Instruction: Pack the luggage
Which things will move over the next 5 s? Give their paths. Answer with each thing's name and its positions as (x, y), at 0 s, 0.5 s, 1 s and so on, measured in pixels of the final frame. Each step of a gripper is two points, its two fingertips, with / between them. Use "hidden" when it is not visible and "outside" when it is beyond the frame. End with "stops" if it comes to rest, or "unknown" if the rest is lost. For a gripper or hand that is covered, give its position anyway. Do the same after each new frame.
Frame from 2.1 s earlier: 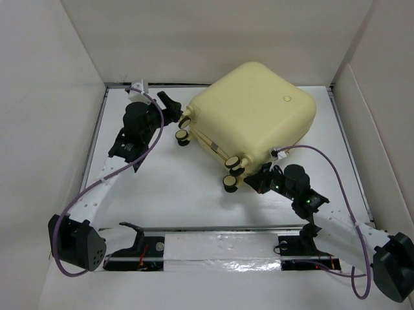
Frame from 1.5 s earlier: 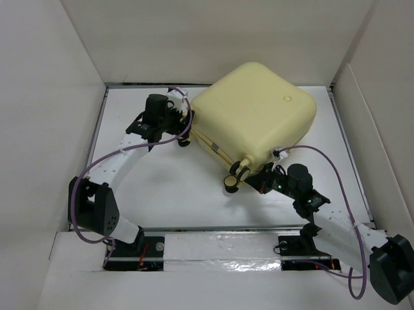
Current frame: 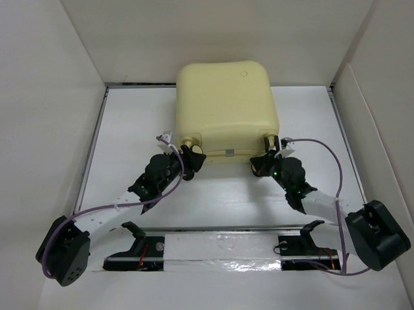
pale yellow wheeled suitcase: (227, 114) (233, 116) (233, 115) (233, 115) (235, 115) (236, 115) (236, 117) (233, 122) (236, 119) (245, 108) (247, 107)
robot's left gripper: (196, 156)/(204, 155) (218, 161)/(223, 159) (215, 152)/(219, 149) (228, 146)/(230, 142) (208, 149)/(223, 149) (210, 157)/(210, 157) (223, 159)/(223, 159) (240, 153)/(240, 153) (200, 154)/(200, 154) (219, 169)/(219, 169) (244, 159)/(244, 159)
robot's right gripper: (250, 159)/(250, 159) (219, 162)/(219, 162) (196, 163)/(196, 163) (203, 161)/(203, 161) (215, 169)/(215, 169) (217, 169)/(217, 169) (222, 171)/(222, 171) (200, 179)/(200, 179) (212, 173)/(212, 173) (242, 156)/(242, 156) (242, 158)/(242, 158)

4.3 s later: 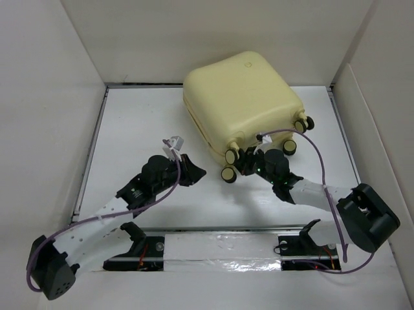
robot's left gripper: (204, 171)/(204, 171) (238, 159)/(238, 159) (247, 158)/(247, 158) (245, 144)/(246, 144) (213, 154)/(215, 155) (212, 170)/(215, 170) (213, 170)/(216, 170) (216, 172)/(220, 172) (211, 171)/(218, 172) (206, 160)/(211, 160) (208, 157)/(214, 157)
robot's right gripper: (232, 158)/(232, 158) (242, 159)/(242, 159) (245, 158)/(245, 158) (220, 172)/(232, 169) (232, 166)/(250, 163) (222, 158)/(245, 154) (228, 154)/(248, 150) (230, 156)/(242, 151) (221, 152)/(233, 145) (215, 152)/(226, 145) (209, 154)/(220, 147)

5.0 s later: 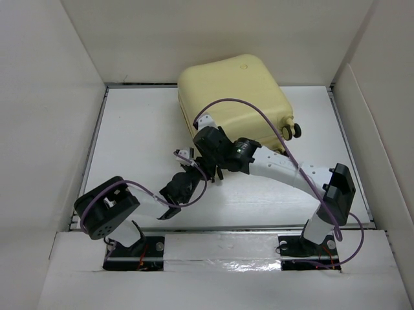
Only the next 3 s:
pale yellow wheeled suitcase: (236, 110) (234, 111) (231, 114) (227, 119) (219, 120) (216, 122) (215, 123)
robot's left gripper: (208, 157)/(214, 157) (211, 159)/(211, 159) (204, 161)/(204, 161) (184, 158)/(184, 158) (143, 145)/(157, 137) (128, 144)/(143, 139) (134, 153)/(153, 151)
robot's right gripper: (209, 154)/(220, 147) (206, 154)/(217, 146) (206, 158)/(218, 150) (210, 165)/(222, 158) (193, 170)/(205, 162) (193, 152)/(217, 137) (273, 139)/(296, 141)

